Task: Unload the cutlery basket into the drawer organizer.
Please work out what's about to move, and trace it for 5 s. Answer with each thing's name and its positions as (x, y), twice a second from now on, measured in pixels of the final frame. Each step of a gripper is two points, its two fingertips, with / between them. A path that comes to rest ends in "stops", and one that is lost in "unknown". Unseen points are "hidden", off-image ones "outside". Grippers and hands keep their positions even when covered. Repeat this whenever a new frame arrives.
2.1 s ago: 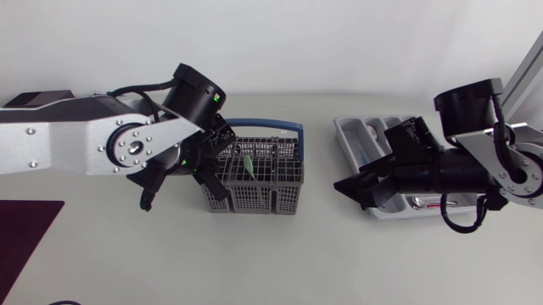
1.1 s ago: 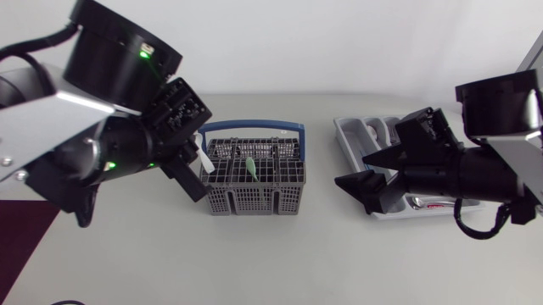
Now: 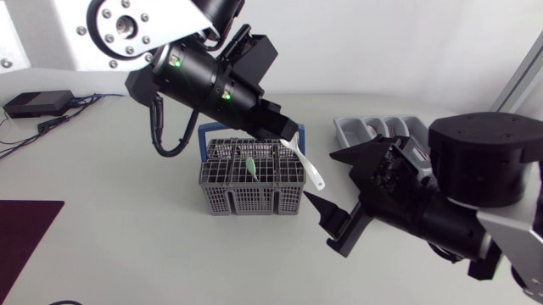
white plastic spoon: (300, 158) (301, 158) (301, 158) (300, 160) (307, 165) (357, 174) (406, 183) (436, 190) (436, 195) (436, 200) (436, 203)
robot's left gripper: (285, 142)/(288, 145) (286, 148)/(290, 150) (285, 147)/(288, 148) (283, 148)/(287, 149) (254, 112)/(282, 121) (225, 117)/(255, 129) (215, 139)/(244, 156) (218, 141)/(247, 159) (223, 146)/(251, 165) (226, 148)/(255, 169) (232, 154)/(260, 179)
robot's right gripper: (302, 195)/(331, 156) (292, 163)/(309, 144) (294, 159)/(301, 151) (294, 157)/(296, 155) (299, 165)/(300, 163) (365, 180)/(366, 178) (403, 206)/(404, 205) (427, 192)/(427, 191) (431, 198)/(430, 195) (433, 198)/(433, 174) (411, 200)/(416, 166)

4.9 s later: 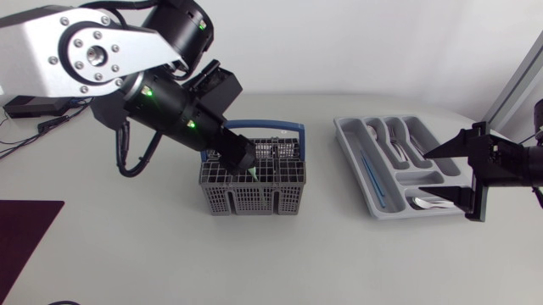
green plastic spoon: (255, 178) (255, 178) (255, 178) (255, 178) (255, 178) (255, 178) (255, 178) (256, 173) (256, 154) (305, 148) (366, 145)
robot's left gripper: (230, 152)/(258, 175) (240, 150)/(269, 174) (228, 144)/(259, 165) (205, 139)/(237, 157) (195, 159)/(222, 181) (190, 174)/(209, 207) (188, 179)/(206, 214) (189, 183)/(206, 219) (186, 188)/(203, 225) (183, 194)/(199, 232) (190, 193)/(206, 233)
robot's right gripper: (418, 192)/(422, 159) (388, 223)/(393, 186) (313, 208)/(325, 177) (262, 185)/(283, 166) (239, 170)/(261, 156) (241, 170)/(255, 161) (244, 170)/(246, 168) (244, 156)/(244, 155) (244, 138)/(245, 137) (263, 111)/(264, 111) (357, 119)/(358, 119)

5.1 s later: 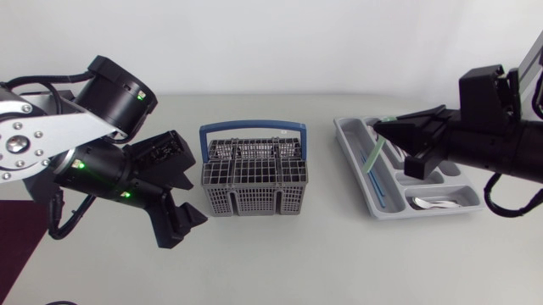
green plastic spoon: (378, 145) (428, 175) (440, 191) hidden hidden (435, 204) stops
robot's left gripper: (191, 194)/(206, 233) (192, 197)/(207, 236) (192, 199)/(208, 237) (190, 198)/(207, 236) (175, 191)/(194, 224) (171, 178)/(193, 205) (205, 173)/(212, 178) (213, 180)/(217, 184) (188, 164)/(193, 167) (193, 178)/(198, 181) (195, 178)/(200, 181)
robot's right gripper: (372, 128)/(373, 127) (419, 162)/(420, 162) (435, 175)/(436, 174) (418, 195)/(425, 189) (409, 190)/(438, 165) (366, 183)/(393, 156) (295, 161)/(298, 158) (283, 169)/(283, 169) (312, 154)/(312, 154) (312, 188)/(312, 188) (304, 187)/(304, 187)

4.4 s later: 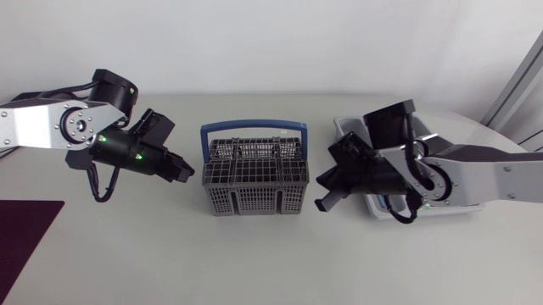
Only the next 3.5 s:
robot's left gripper: (192, 177)/(197, 180) (194, 178)/(199, 181) (183, 172)/(188, 174) (154, 165)/(179, 179) (121, 164)/(153, 182) (98, 163)/(136, 183) (76, 167)/(122, 184) (72, 185)/(119, 192)
robot's right gripper: (317, 182)/(317, 182) (303, 187)/(303, 187) (326, 176)/(326, 176) (338, 172)/(370, 150) (393, 151)/(440, 132) (442, 156)/(499, 146) (448, 171)/(507, 165) (435, 184)/(487, 182)

